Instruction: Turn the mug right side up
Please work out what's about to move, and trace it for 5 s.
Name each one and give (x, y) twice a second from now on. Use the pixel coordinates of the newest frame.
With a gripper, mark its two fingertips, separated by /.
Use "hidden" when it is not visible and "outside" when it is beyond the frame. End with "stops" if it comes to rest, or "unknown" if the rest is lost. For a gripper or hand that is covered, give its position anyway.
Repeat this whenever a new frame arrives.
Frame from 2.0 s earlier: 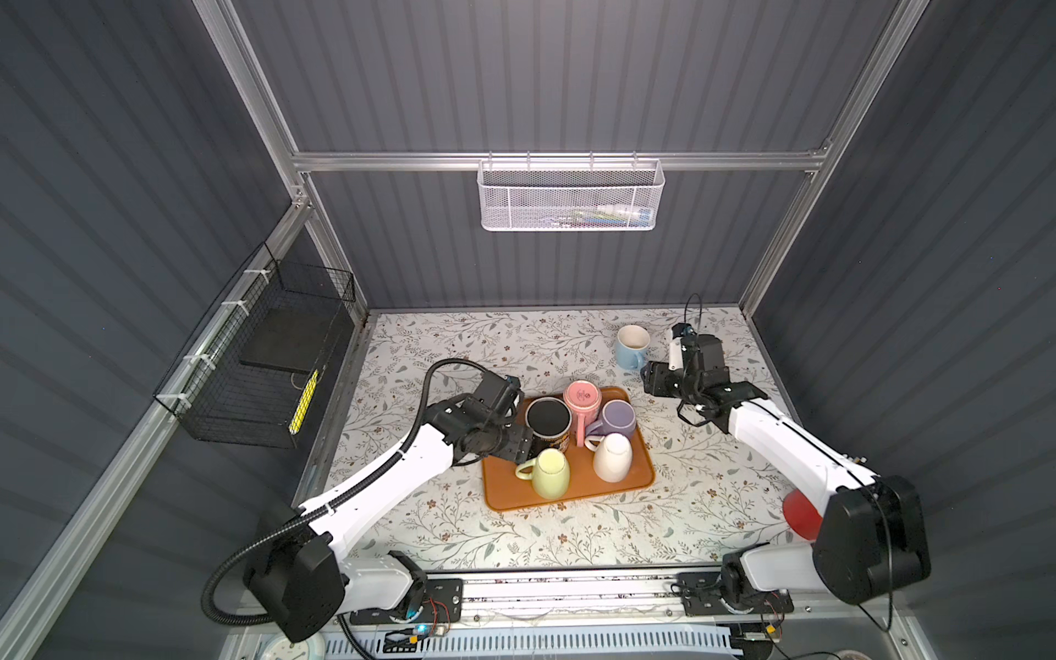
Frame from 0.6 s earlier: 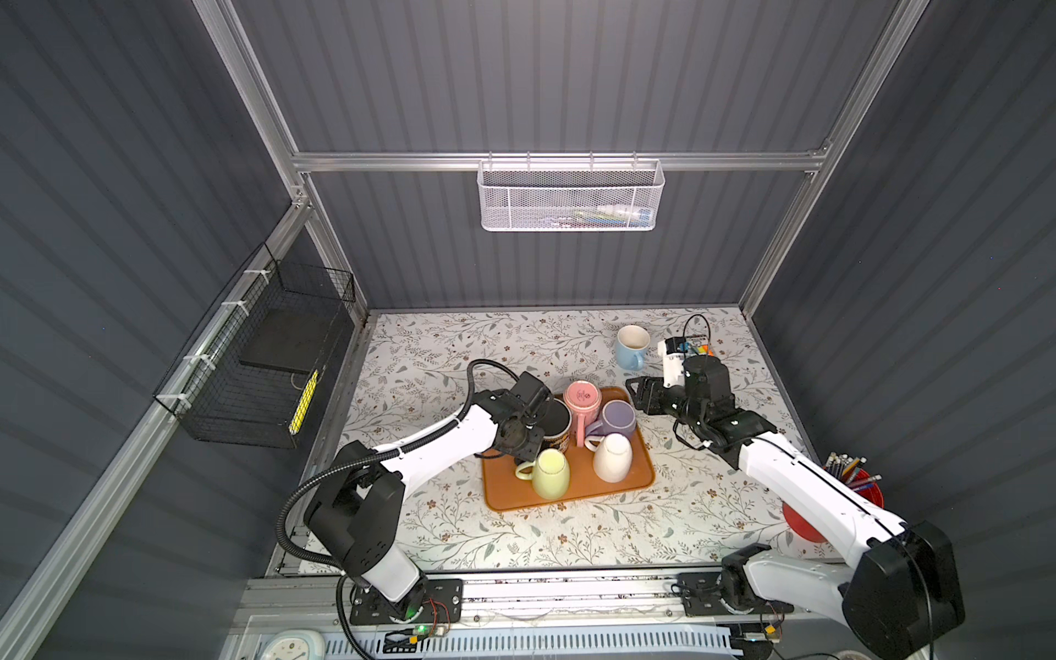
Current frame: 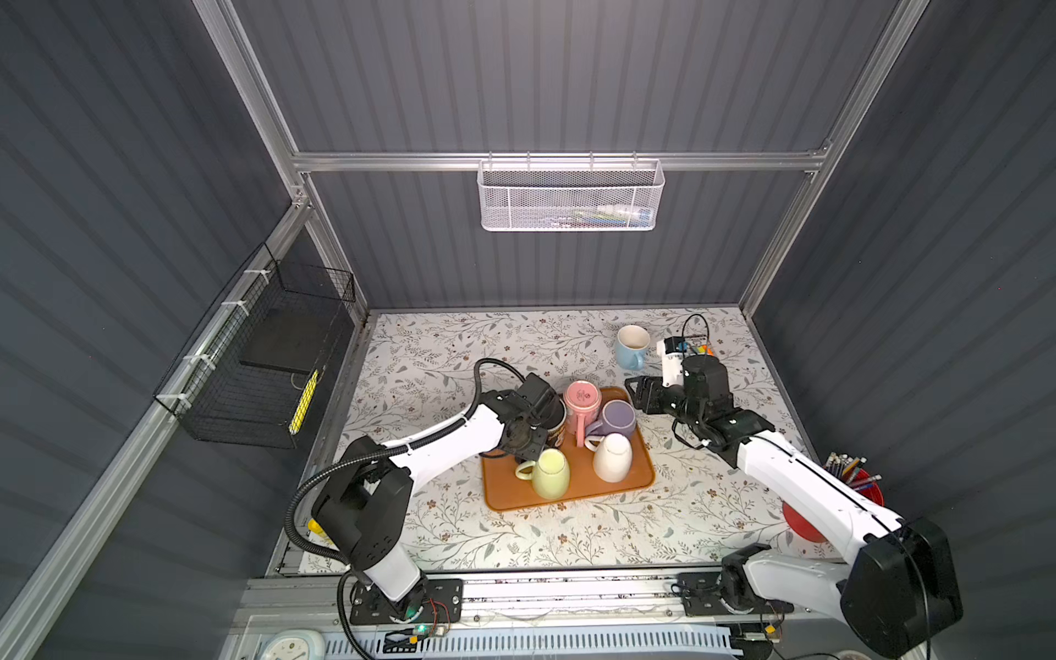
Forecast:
black skull-pattern mug: (543, 424) (536, 422) (535, 421) (534, 421) (533, 421) (531, 421) (531, 404) (531, 386) (544, 360) (560, 340) (564, 327)
robot's left gripper: (521, 444)/(530, 447) (517, 441)/(525, 444) (508, 438)/(522, 444) (508, 440)/(522, 446) (513, 443)/(520, 445) (512, 443)/(518, 445) (503, 433)/(511, 435) (508, 417)/(515, 419) (526, 395)/(533, 396) (550, 375)/(556, 376) (562, 363)/(567, 363)
robot's right gripper: (626, 382)/(649, 382) (626, 382)/(649, 382) (626, 383)/(649, 383) (626, 383)/(648, 383) (625, 384)/(648, 383) (624, 384)/(647, 383) (621, 384)/(643, 383) (615, 385)/(633, 380) (609, 399)/(619, 392) (603, 397)/(605, 390) (598, 379)/(595, 370)

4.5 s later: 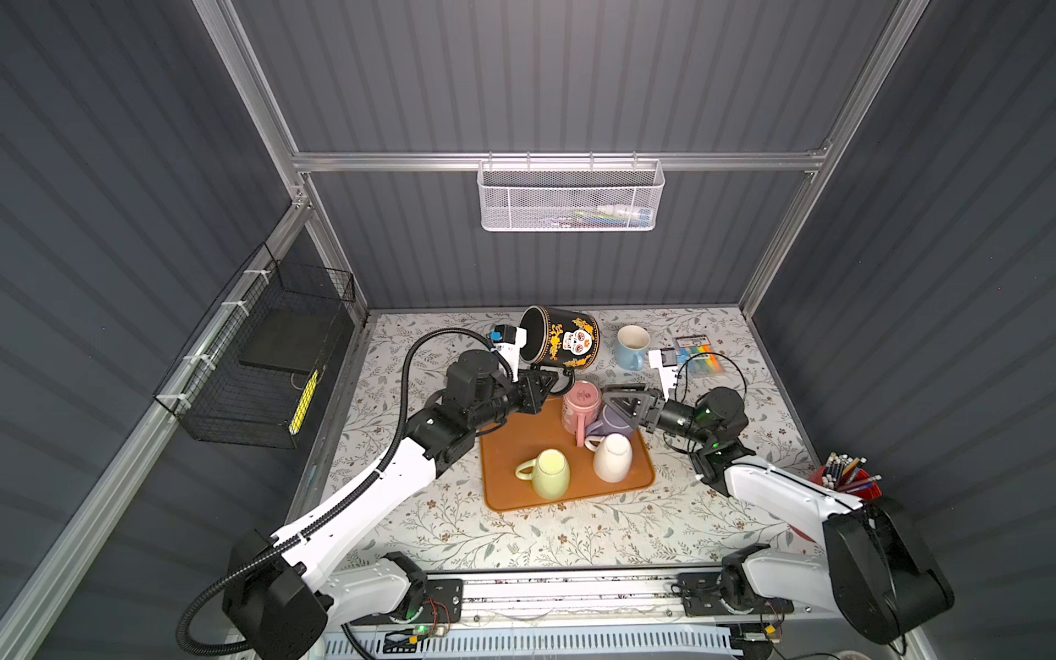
black skull-pattern mug: (561, 338) (564, 327) (568, 315) (571, 314) (573, 311) (571, 311) (569, 313) (568, 318) (569, 327) (577, 331) (584, 333)
robot's left gripper: (551, 374)/(557, 375) (563, 363)/(568, 363) (569, 351)/(573, 351) (575, 353)/(578, 353) (578, 347)/(581, 347) (579, 345)/(582, 345) (576, 348)/(580, 348) (567, 349)/(580, 352) (539, 354)/(563, 362) (503, 375)/(537, 379) (487, 398)/(526, 399)
robot's right gripper: (603, 396)/(604, 389) (598, 378)/(595, 369) (592, 369)/(588, 361) (589, 355)/(584, 349) (586, 345)/(582, 341) (583, 340)/(581, 339) (581, 342)/(579, 341) (580, 345)/(579, 345) (583, 351)/(584, 352) (590, 353)/(593, 353) (598, 339)/(604, 339)

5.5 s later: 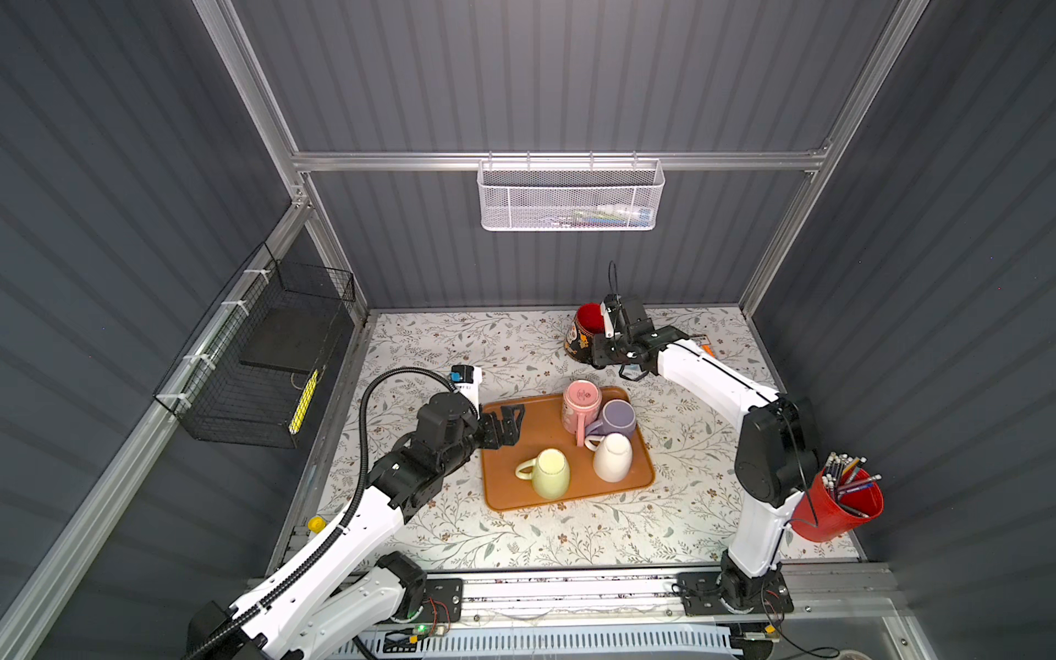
robot's left gripper: (483, 408)/(523, 409) (480, 410)/(521, 412) (481, 408)/(522, 410) (481, 408)/(522, 410) (480, 410)/(522, 412) (485, 410)/(526, 414) (498, 411)/(537, 417) (524, 411)/(562, 421) (550, 414)/(585, 428) (558, 412)/(591, 426) (560, 413)/(591, 427)
robot's right gripper: (596, 348)/(602, 348) (600, 349)/(607, 349) (599, 352)/(606, 351) (597, 359)/(604, 358) (597, 359)/(604, 358) (592, 348)/(606, 346) (593, 333)/(613, 331) (609, 338)/(635, 337) (632, 365)/(659, 368) (636, 385)/(663, 391) (637, 387)/(663, 392)

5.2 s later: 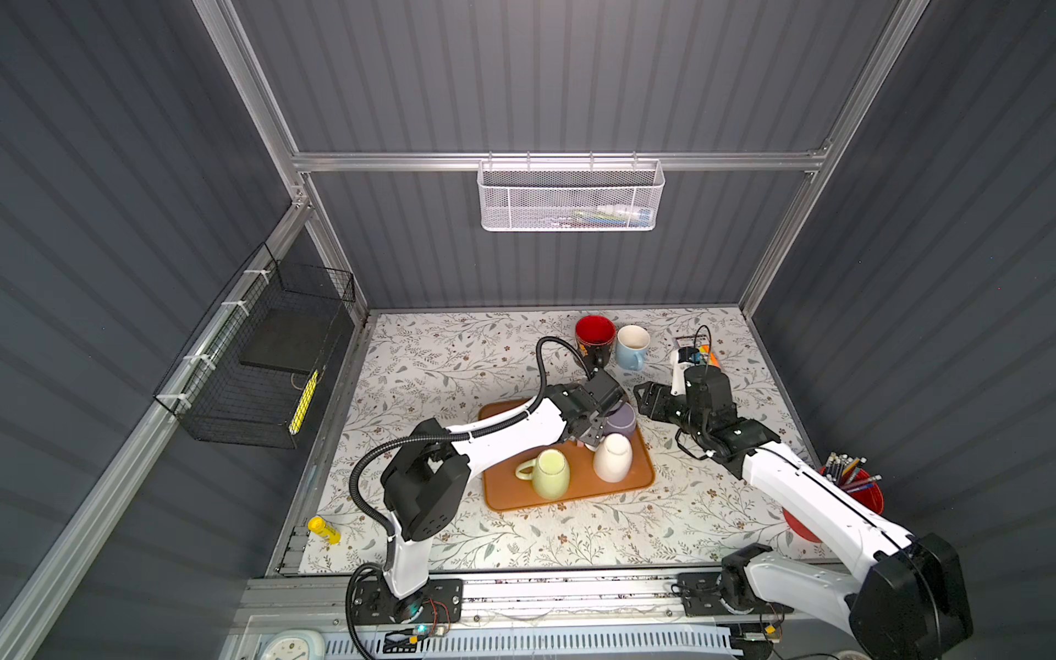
pink patterned mug: hidden hidden (579, 408) (578, 408) (578, 408) (578, 406) (578, 406) (576, 405) (573, 402) (569, 394) (562, 386)
robot's left gripper: (561, 413)/(591, 427) (561, 413)/(586, 424) (548, 417)/(570, 427) (542, 420)/(566, 430) (551, 416)/(576, 427) (554, 414)/(576, 423) (557, 418)/(572, 424) (561, 420)/(568, 423) (561, 420)/(567, 423) (558, 412)/(564, 414) (551, 405)/(558, 408)

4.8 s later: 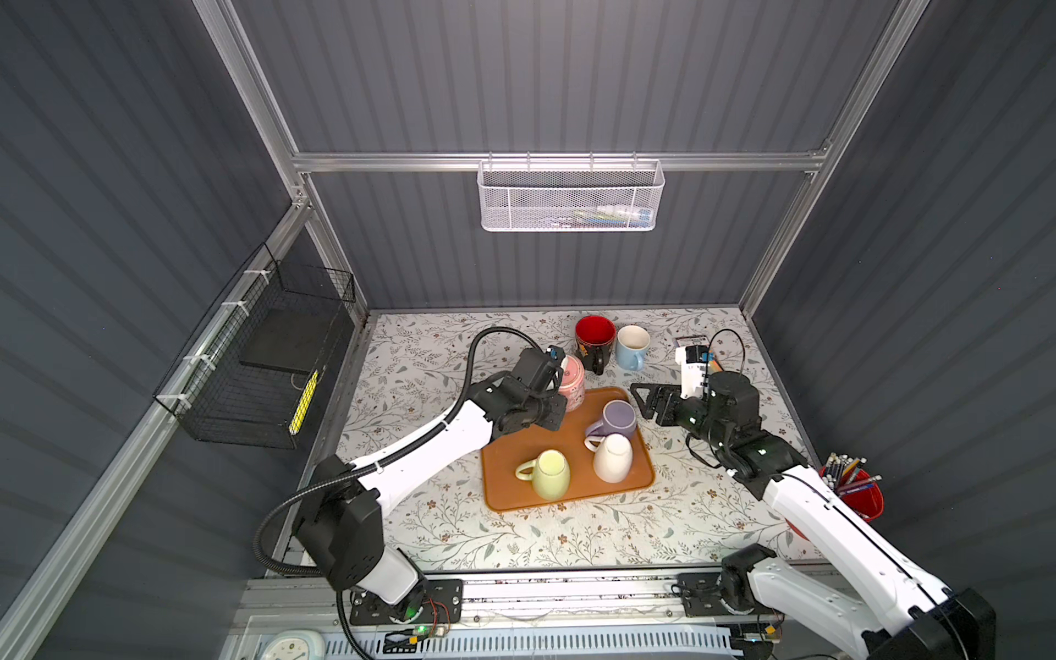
pink patterned mug: (566, 384) (557, 387) (554, 381) (550, 359) (541, 343) (537, 345) (535, 345) (535, 332) (536, 325) (540, 304) (543, 272)
robot's left gripper: (555, 404)/(562, 406) (545, 413)/(552, 416) (551, 404)/(556, 407) (551, 385)/(554, 388) (547, 367)/(548, 369) (548, 366)/(548, 368) (549, 367)/(549, 367) (549, 352)/(550, 353) (550, 350)/(551, 351) (555, 330)/(555, 331) (555, 283)/(555, 284)
robot's right gripper: (632, 386)/(658, 387) (624, 402)/(643, 397) (617, 411)/(625, 403) (609, 407)/(611, 398) (591, 386)/(588, 381) (576, 375)/(573, 371) (576, 381)/(574, 378) (580, 391)/(582, 385) (573, 383)/(571, 384) (570, 357)/(563, 362) (582, 314)/(569, 327)

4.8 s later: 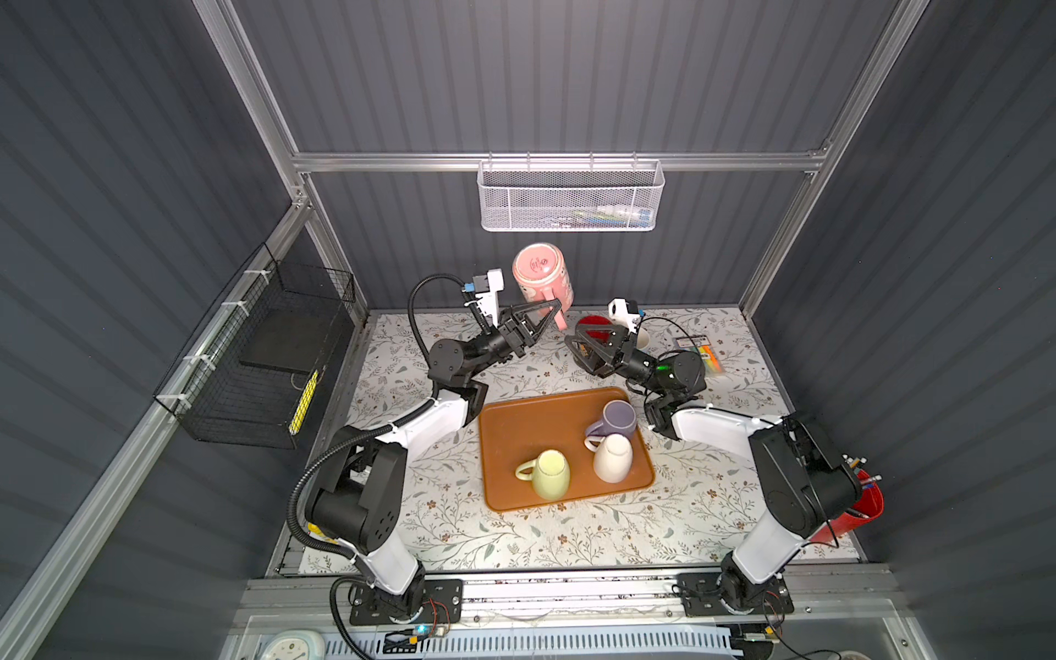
pink patterned mug: (543, 279) (544, 261) (543, 233) (541, 227) (540, 227) (540, 228) (543, 226) (536, 233) (539, 238) (541, 239) (537, 254)
robot's left gripper: (557, 300)/(557, 301) (557, 282)/(558, 283) (560, 256)/(560, 257) (562, 251)/(562, 253) (560, 250)/(560, 252) (561, 253)/(561, 254) (559, 255)/(559, 257) (558, 258)/(559, 259) (561, 264)/(561, 265) (561, 266)/(561, 268) (557, 276)/(557, 277)
robot's right gripper: (576, 329)/(565, 339) (583, 286)/(567, 303) (578, 274)/(561, 291) (576, 262)/(558, 278) (575, 260)/(558, 274) (569, 256)/(555, 268) (568, 255)/(559, 262) (566, 256)/(554, 267) (560, 258)/(549, 269) (561, 257)/(555, 263) (557, 265)/(551, 271)

